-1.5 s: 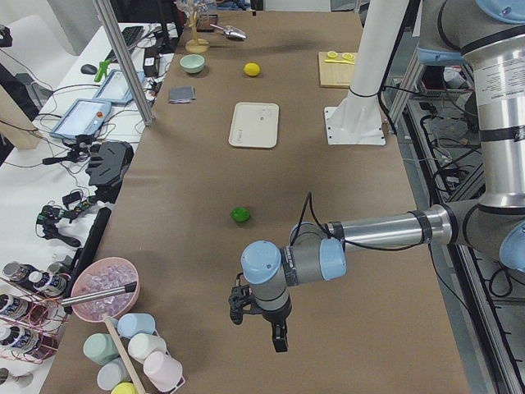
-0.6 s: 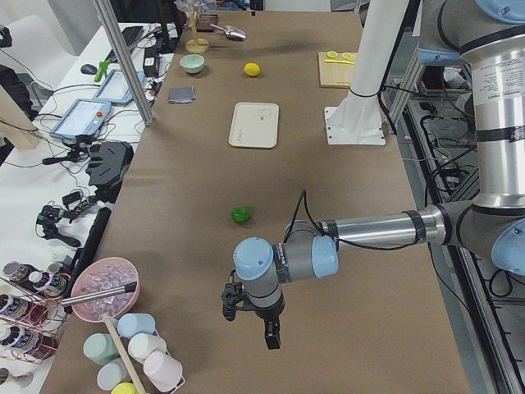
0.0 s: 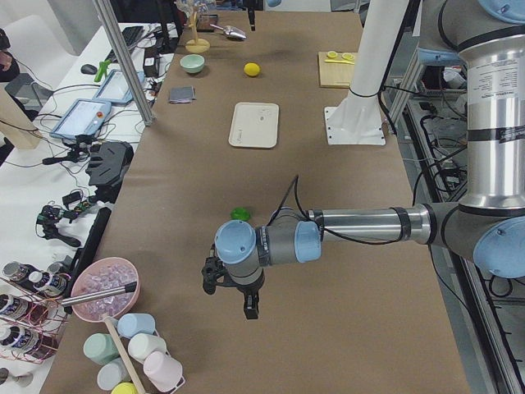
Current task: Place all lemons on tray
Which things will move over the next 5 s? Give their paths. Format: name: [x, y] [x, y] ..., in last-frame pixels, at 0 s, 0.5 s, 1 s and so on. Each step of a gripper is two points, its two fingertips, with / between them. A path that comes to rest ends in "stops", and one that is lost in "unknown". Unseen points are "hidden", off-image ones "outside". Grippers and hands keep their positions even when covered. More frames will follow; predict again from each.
left gripper (near arm): [252, 318]/[252, 311] [239, 280]/[239, 273] [227, 242]/[227, 236] [224, 220]/[224, 215] [230, 214]/[230, 209] [235, 212]/[235, 206] [236, 214]/[236, 207] [236, 218]/[237, 210] [236, 219]/[237, 211] [237, 218]/[238, 210] [236, 213]/[237, 205]
right gripper (far arm): [253, 30]/[253, 29] [254, 43]/[254, 41] [255, 55]/[255, 53] [254, 62]/[254, 60] [251, 65]/[251, 63] [249, 68]/[249, 66] [249, 71]/[249, 67] [250, 74]/[250, 69] stops

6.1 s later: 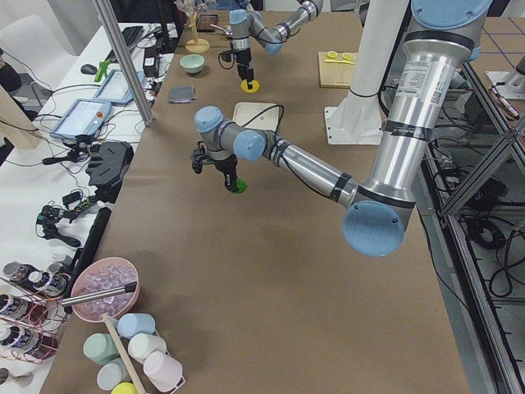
green lime: [237, 186] [231, 170] [226, 154] [224, 145] [228, 139] [235, 129] [242, 122] [246, 126] [249, 131] stops
yellow lemon: [250, 86] hidden hidden hidden hidden hidden [261, 108] stops
left gripper (near arm): [233, 191]/[234, 184] [228, 175]/[228, 168] [222, 159]/[223, 152] [221, 149]/[221, 143] [225, 143]/[226, 137] [234, 133]/[235, 127] [242, 126]/[243, 120] [246, 130]/[247, 124] [250, 134]/[251, 128] [249, 139]/[249, 133] [242, 147]/[242, 142]
right gripper (far arm): [250, 89]/[250, 85] [255, 97]/[255, 93] [259, 105]/[259, 100] [259, 105]/[259, 100] [254, 91]/[254, 87] [249, 70]/[249, 66] [244, 52]/[244, 48] [244, 44]/[244, 41] [243, 35]/[243, 33] [247, 28]/[247, 26] [254, 23]/[254, 21]

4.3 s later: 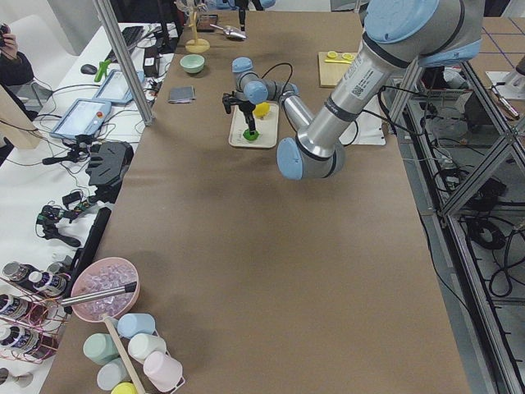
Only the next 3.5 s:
left gripper (near arm): [253, 136]/[253, 130] [246, 142]/[246, 136] [234, 169]/[234, 164] [235, 214]/[234, 208] [247, 263]/[246, 257] [260, 295]/[259, 287] [268, 308]/[267, 301] [275, 318]/[274, 310]
right gripper (far arm): [243, 31]/[243, 29] [251, 25]/[251, 23] [255, 20]/[255, 19] [256, 16]/[256, 15] [257, 14]/[257, 12] stops

